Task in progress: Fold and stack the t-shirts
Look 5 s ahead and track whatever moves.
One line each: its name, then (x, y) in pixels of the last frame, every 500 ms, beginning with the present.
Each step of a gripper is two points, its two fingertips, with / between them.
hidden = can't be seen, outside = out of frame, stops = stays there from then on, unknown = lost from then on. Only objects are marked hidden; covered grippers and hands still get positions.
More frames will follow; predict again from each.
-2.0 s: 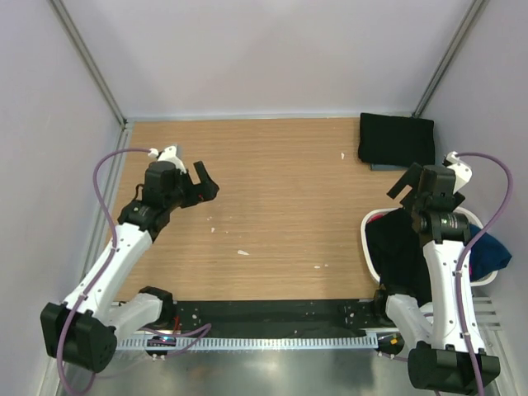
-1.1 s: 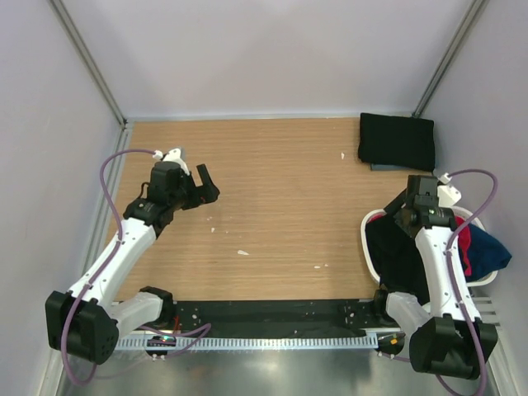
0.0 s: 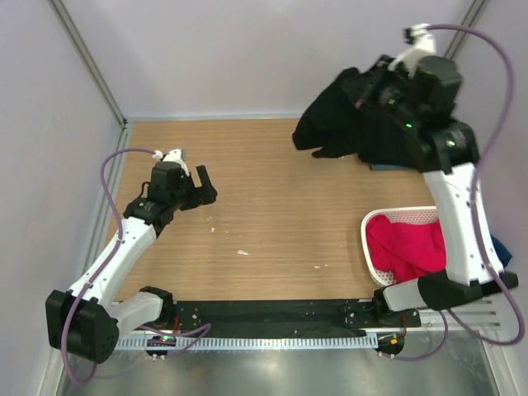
black t-shirt with blue star print: (351, 117) (234, 210) (234, 215) (234, 215) (244, 212) (274, 194) (274, 208) (274, 209) (274, 209) (272, 208) (269, 203)
robot's left gripper: (188, 198)/(215, 192) (158, 197)/(187, 186) (178, 225)/(201, 208) (183, 251)/(201, 232) (197, 233)/(221, 221) (163, 217)/(187, 198) (164, 226)/(189, 208) (226, 215)/(255, 214) (270, 226)/(293, 234) (273, 228)/(273, 228) (182, 238)/(182, 238)
robot's right gripper: (344, 84)/(345, 84) (253, 212)/(274, 205) (275, 198)/(301, 198) (276, 202)/(282, 202) (284, 161)/(284, 161) (212, 129)/(212, 128) (226, 199)/(250, 189) (321, 183)/(348, 188) (322, 193)/(343, 198) (334, 190)/(334, 190) (337, 137)/(337, 137)

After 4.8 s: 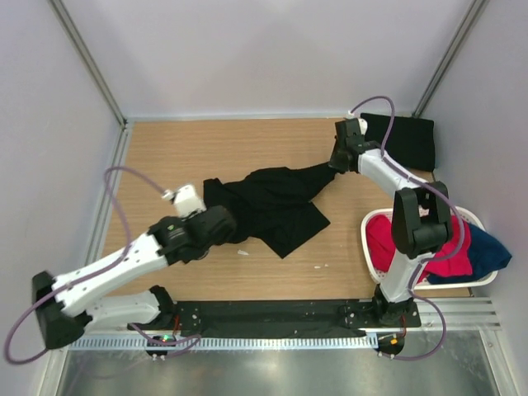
black t-shirt with blue star print: (268, 206) (271, 197) (263, 205) (260, 210) (260, 210) (260, 210) (260, 212) (261, 219) stops
robot's left gripper: (210, 229)/(210, 228) (155, 218)/(155, 218) (148, 232)/(152, 227) (165, 208)/(193, 197) (237, 163)/(256, 165) (278, 165)/(294, 172) (273, 175)/(275, 176) (222, 155)/(223, 155) (183, 176)/(183, 176) (170, 169)/(192, 160) (194, 235)/(216, 225)
robot's right gripper: (336, 165)/(336, 165) (344, 83)/(344, 83) (323, 115)/(323, 115) (309, 121)/(331, 123) (313, 198)/(336, 203) (314, 211)/(332, 216) (321, 220)/(322, 220) (339, 228)/(339, 228) (354, 234)/(354, 234) (327, 193)/(347, 196) (270, 189)/(288, 184)

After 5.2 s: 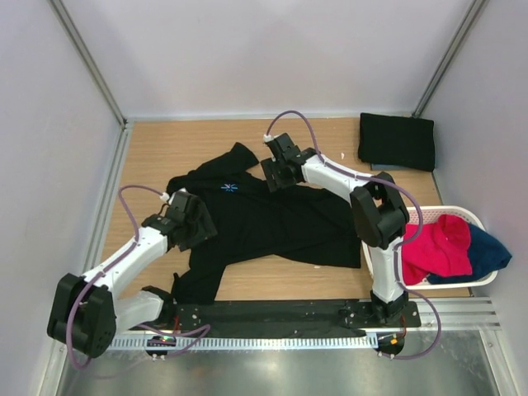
robot's left gripper: (196, 243)/(216, 233) (204, 246)/(205, 245) (191, 252)/(191, 251) (188, 258)/(188, 258) (184, 259)/(184, 259) (179, 258)/(179, 258) (170, 234)/(193, 220) (229, 152)/(251, 156) (258, 151)/(273, 159) (260, 163)/(271, 169) (260, 164)/(260, 165)
robot's right gripper: (272, 189)/(289, 183) (283, 182)/(283, 182) (296, 171)/(306, 169) (263, 197)/(275, 185) (279, 185)/(279, 185) (317, 153)/(317, 153) (316, 160)/(333, 159) (325, 167)/(345, 172) (330, 170)/(351, 176) (331, 170)/(351, 176) (331, 175)/(351, 181)

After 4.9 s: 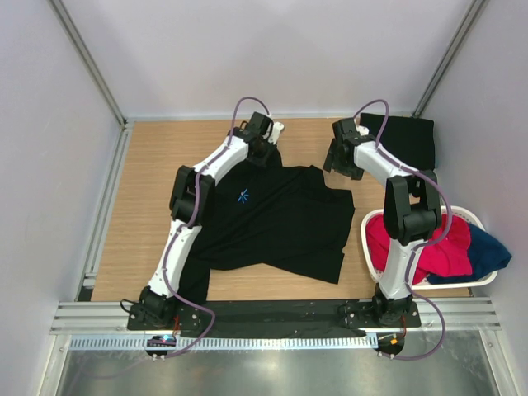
black t-shirt with blue star print: (260, 222) (248, 214) (244, 214) (244, 214) (246, 214) (252, 220) (255, 225) stops
robot's left gripper: (263, 166)/(264, 166) (219, 133)/(220, 133) (193, 145)/(209, 139) (173, 177)/(191, 170) (189, 200)/(199, 196) (191, 229)/(199, 226) (184, 212)/(194, 209) (190, 195)/(201, 192) (191, 195)/(201, 192) (197, 158)/(209, 155) (224, 141)/(237, 139)
robot's right gripper: (331, 172)/(351, 178) (329, 188)/(348, 194) (318, 188)/(338, 193) (283, 180)/(302, 180) (296, 198)/(307, 199) (315, 230)/(325, 231) (309, 193)/(325, 194) (332, 209)/(346, 211) (337, 205)/(341, 206) (337, 195)/(337, 195) (335, 197)/(335, 197)

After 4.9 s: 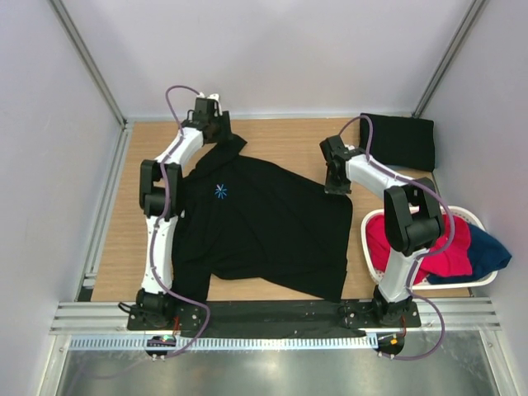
black t-shirt with blue star print: (255, 225) (255, 225) (255, 226) (255, 235) (255, 239) (255, 239) (255, 239) (255, 239) (258, 235) (272, 217) (286, 199)
robot's left gripper: (221, 139)/(234, 137) (237, 147)/(248, 150) (231, 154)/(232, 154) (183, 170)/(184, 170) (158, 207)/(171, 196) (178, 194)/(195, 187) (173, 199)/(187, 194) (177, 201)/(185, 198) (174, 183)/(174, 183) (97, 65)/(97, 65) (162, 122)/(165, 122)
robot's right gripper: (335, 196)/(335, 196) (335, 196)/(335, 196) (336, 195)/(336, 195) (334, 204)/(334, 204) (336, 206)/(336, 206) (336, 207)/(336, 207) (336, 207)/(336, 207) (336, 207)/(336, 207) (334, 184)/(334, 184) (356, 89)/(356, 89) (348, 131)/(348, 131)

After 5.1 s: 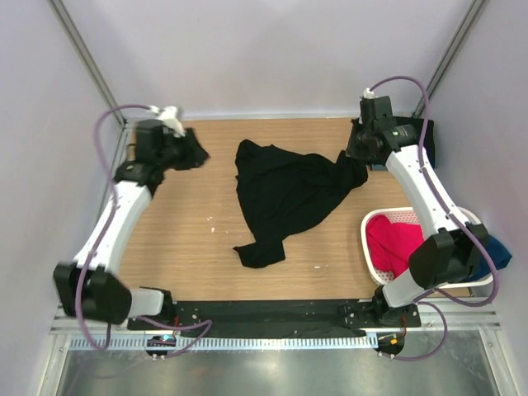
black t-shirt with blue star print: (290, 194) (290, 194) (290, 194) (290, 194) (286, 192) (254, 169) (230, 157) (232, 172) (256, 174) (239, 108) (206, 155)
robot's left gripper: (197, 156)/(209, 155) (228, 170)/(241, 165) (231, 177)/(240, 171) (235, 177)/(241, 173) (236, 170)/(236, 170) (176, 61)/(177, 61) (59, 25)/(60, 25) (82, 43)/(83, 43) (160, 56)/(160, 56) (105, 18)/(105, 18) outside
robot's right gripper: (350, 153)/(350, 153) (349, 162)/(349, 162) (348, 162)/(348, 162) (347, 163)/(347, 163) (350, 155)/(350, 155) (365, 110)/(365, 110) (393, 79)/(393, 79) (394, 105)/(394, 105) (363, 105)/(363, 105) (381, 65)/(381, 65) (459, 77)/(459, 77)

